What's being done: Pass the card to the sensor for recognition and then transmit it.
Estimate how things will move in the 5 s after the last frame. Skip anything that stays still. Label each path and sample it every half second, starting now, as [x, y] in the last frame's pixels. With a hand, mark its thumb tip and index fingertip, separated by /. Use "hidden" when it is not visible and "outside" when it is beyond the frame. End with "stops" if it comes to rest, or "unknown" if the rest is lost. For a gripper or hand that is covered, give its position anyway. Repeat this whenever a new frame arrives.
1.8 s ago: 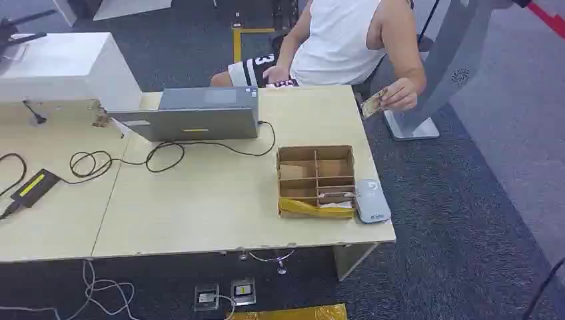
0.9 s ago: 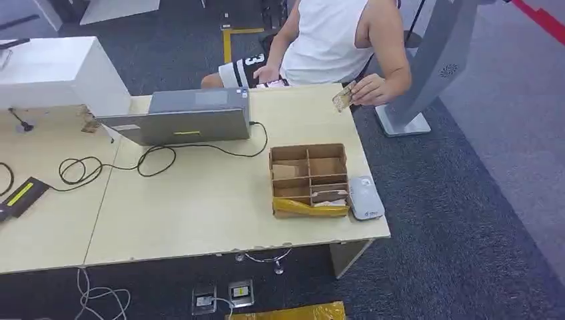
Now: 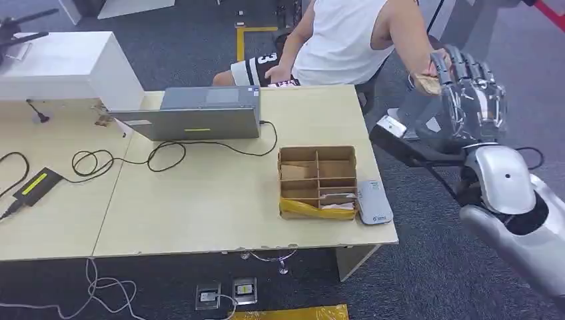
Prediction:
yellow patterned card: [427, 83] [379, 112] [353, 133] [356, 139] [373, 145] [415, 159] [407, 172] [398, 184] [388, 188] [380, 188] [379, 189]
smartphone: [282, 85] [282, 85] [282, 85] [281, 83] [282, 70] [290, 50] stops
robot hand: [418, 124]/[435, 53] [377, 130]/[382, 88] [353, 130]/[353, 111] [356, 127]/[358, 113] [372, 137]/[377, 121] [411, 156]/[422, 144] [404, 170]/[414, 157] [396, 184]/[407, 170] [387, 188]/[395, 175] [380, 189]/[386, 177] [379, 191]/[385, 178]
human hand on the left: [265, 76]/[271, 87] [265, 76]/[271, 87] [265, 76]/[271, 87] [263, 72]/[269, 84] [265, 57]/[269, 70] [273, 37]/[277, 51] stops
human hand on the right: [425, 72]/[433, 79] [379, 103]/[377, 107] [346, 113]/[337, 115] [328, 88]/[321, 90] [309, 70]/[308, 76] [306, 75]/[305, 81] stops

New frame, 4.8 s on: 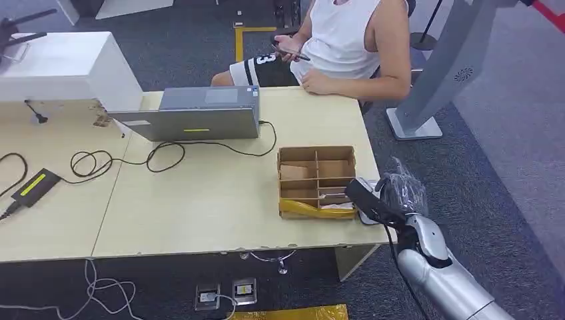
yellow patterned card: [379, 187] [380, 191] [381, 195] [382, 199] [389, 192] [411, 150] [415, 110] [400, 103] [387, 109] [377, 118] [367, 126]
robot hand: [379, 189]/[385, 177] [379, 193]/[386, 181] [380, 197]/[387, 185] [381, 200]/[388, 189] [388, 194]/[395, 182] [411, 152]/[420, 136] [419, 110]/[426, 91] [404, 104]/[409, 83] [396, 105]/[401, 80] [396, 105]/[402, 74] [396, 105]/[403, 68]
human hand on the right: [304, 78]/[303, 84] [304, 78]/[302, 84] [304, 78]/[302, 84] [304, 78]/[302, 84] [304, 77]/[303, 83] [307, 73]/[306, 80] [349, 84]/[347, 93] [378, 94]/[373, 101] [383, 102]/[377, 109] [374, 110]/[370, 118] [366, 117]/[363, 126]

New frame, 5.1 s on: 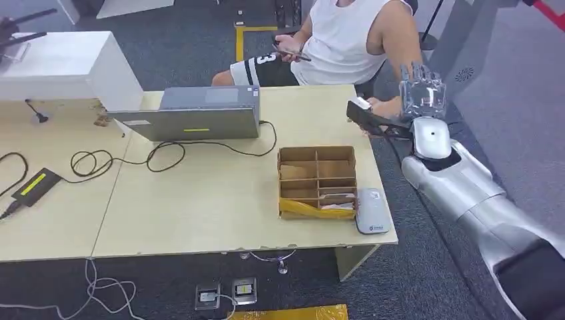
yellow patterned card: [365, 128] [341, 123] [317, 119] [313, 118] stops
smartphone: [292, 51] [291, 52] [291, 52] [276, 62] [257, 75] [233, 84] [211, 78] [213, 61] [227, 47] [232, 46] [237, 46]
robot hand: [395, 105]/[403, 66] [367, 149]/[365, 102] [339, 193]/[327, 137] [335, 211]/[327, 153] [337, 222]/[336, 164] [334, 215]/[338, 159] [324, 210]/[330, 157] [317, 214]/[323, 162] [314, 217]/[319, 167] [315, 218]/[322, 169] [316, 218]/[324, 171]
human hand on the left: [275, 37]/[278, 53] [275, 38]/[278, 53] [274, 38]/[277, 53] [260, 50]/[264, 64] [243, 66]/[248, 78] [221, 79]/[226, 87] [197, 72]/[200, 81] [199, 54]/[201, 67] [215, 39]/[219, 53] [220, 38]/[226, 54] [225, 38]/[232, 54]
human hand on the right: [365, 118]/[362, 128] [351, 114]/[348, 122] [336, 110]/[333, 115] [333, 110]/[329, 115] [332, 110]/[328, 115] [333, 110]/[329, 117] [334, 110]/[330, 118] [331, 110]/[327, 118] stops

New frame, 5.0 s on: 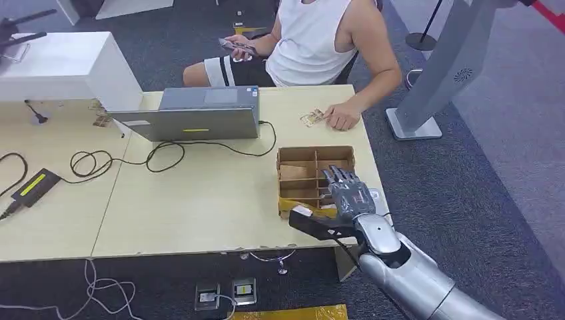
pale plastic card: [337, 195] [337, 195] [337, 195] [337, 195] [337, 195] [337, 196] [337, 200] [335, 197] [343, 173] [359, 142] [367, 115]
robot hand: [316, 218]/[324, 171] [320, 216]/[327, 167] [323, 213]/[330, 164] [326, 212]/[333, 162] [331, 211]/[335, 168] [335, 206]/[336, 182] [332, 202]/[334, 187] [331, 199]/[334, 183] [344, 174]/[346, 158] [365, 143]/[368, 123] [372, 116]/[377, 94]
human hand on the right: [328, 110]/[323, 117] [328, 110]/[323, 117] [328, 110]/[324, 117] [328, 110]/[324, 118] [328, 110]/[323, 118] [328, 110]/[323, 118] [328, 110]/[324, 118] [328, 110]/[323, 118] [328, 110]/[323, 118] [328, 110]/[323, 117] [339, 105]/[335, 115]

